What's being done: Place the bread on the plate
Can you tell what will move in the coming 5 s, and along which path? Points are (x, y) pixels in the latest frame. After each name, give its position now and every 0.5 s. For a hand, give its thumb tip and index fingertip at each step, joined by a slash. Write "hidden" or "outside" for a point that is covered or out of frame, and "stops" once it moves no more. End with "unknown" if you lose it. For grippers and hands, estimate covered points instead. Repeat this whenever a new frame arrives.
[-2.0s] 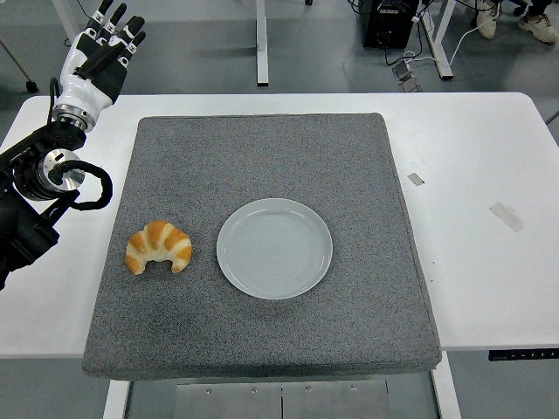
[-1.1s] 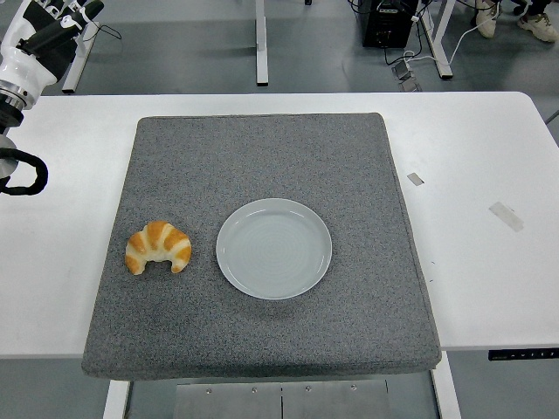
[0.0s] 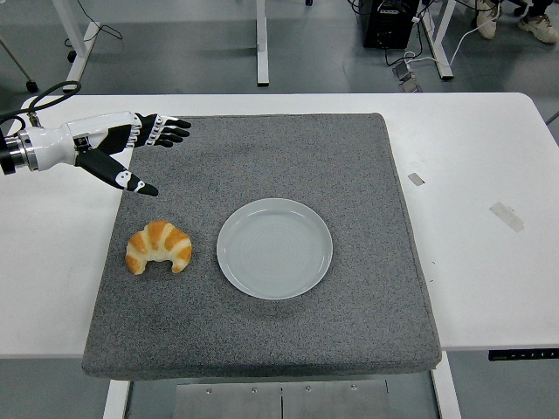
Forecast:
golden croissant: (158, 245) (158, 245) (158, 245) (158, 245) (157, 246) (155, 241) (168, 219) (177, 179) (192, 151) (231, 166) (259, 198)
black and white robot hand: (157, 193)/(190, 125) (138, 235)/(185, 176) (133, 256)/(186, 206) (149, 265)/(199, 224) (160, 260)/(195, 237) (164, 247)/(187, 235) (177, 225)/(200, 214) (185, 185)/(210, 173) (200, 158)/(227, 146) (239, 174)/(266, 163) (267, 206)/(293, 197)

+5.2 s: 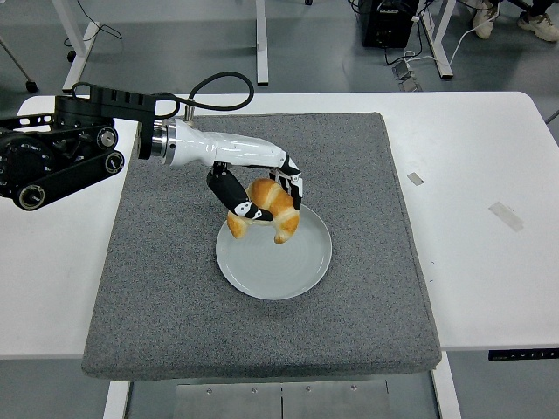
golden croissant: (265, 209) (264, 226) (264, 239) (261, 244) (261, 245) (276, 244) stops
black and white robot hand: (273, 216)/(297, 209) (273, 233)/(295, 226) (273, 246)/(294, 239) (270, 250)/(292, 243) (268, 251)/(291, 244) (273, 253)/(319, 222) (275, 237)/(328, 180) (259, 139)/(276, 64) (216, 70)/(197, 0) (161, 41)/(122, 0) (121, 55)/(81, 15)

